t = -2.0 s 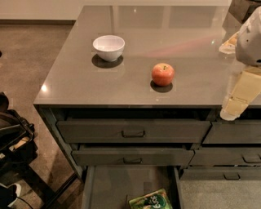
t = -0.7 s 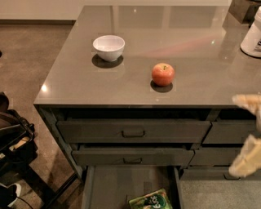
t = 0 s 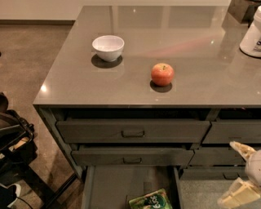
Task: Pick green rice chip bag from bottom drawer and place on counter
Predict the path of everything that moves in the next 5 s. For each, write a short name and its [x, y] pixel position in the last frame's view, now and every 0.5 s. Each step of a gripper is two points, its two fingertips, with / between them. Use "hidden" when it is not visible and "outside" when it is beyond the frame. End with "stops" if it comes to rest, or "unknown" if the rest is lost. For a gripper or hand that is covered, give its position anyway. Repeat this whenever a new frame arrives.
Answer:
robot gripper: [231, 143]/[219, 203] [227, 152]/[214, 206] [211, 171]/[202, 207] [208, 173]/[199, 207] [207, 179]/[197, 207] [194, 184]/[183, 207] [177, 187]/[167, 207] [171, 192]/[161, 207] [167, 192]/[156, 207] [164, 190]/[152, 207] [163, 188]/[151, 207]

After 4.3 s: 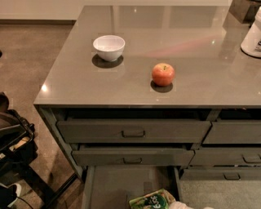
green rice chip bag: [151, 204] [151, 204] [151, 204] [151, 204] [151, 204] [151, 204] [151, 204] [150, 203] [148, 201] [149, 199] [149, 198]
robot gripper: [164, 191]/[152, 207] [163, 189]/[151, 207] [162, 187]/[150, 207] [161, 185]/[149, 207] [162, 182]/[149, 207] [162, 181]/[149, 207] [160, 184]/[147, 207] [157, 187]/[145, 207] [152, 191]/[146, 207] [150, 192]/[147, 203] [150, 193]/[147, 201]

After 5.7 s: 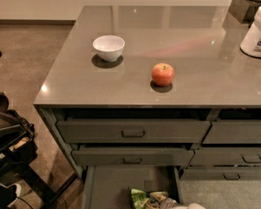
green rice chip bag: [148, 200] [160, 199] [166, 196] [170, 194] [175, 193] [174, 183] [172, 162] [166, 159] [164, 157] [162, 146] [155, 116]
robot gripper: [150, 195]/[147, 203] [160, 193]/[156, 202] [166, 190]/[161, 201] [169, 189]/[165, 201] [173, 187]/[169, 200] [174, 178]/[170, 191] [172, 156]/[169, 170] [167, 153]/[164, 169] [166, 151]/[163, 168] [164, 139]/[162, 157] [158, 109]/[156, 127]

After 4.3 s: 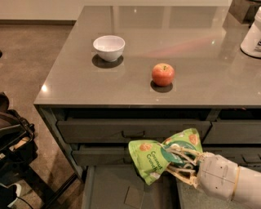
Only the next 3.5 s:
green rice chip bag: [164, 156] [157, 126] [151, 96] [138, 75] [115, 71] [91, 67] [82, 66] [81, 68]
robot gripper: [166, 149]/[164, 167] [160, 119]/[158, 137] [154, 89]/[152, 107] [141, 67]/[140, 86] [115, 63]/[116, 80] [90, 59]/[92, 74] [80, 57]/[83, 72] [78, 58]/[83, 73]

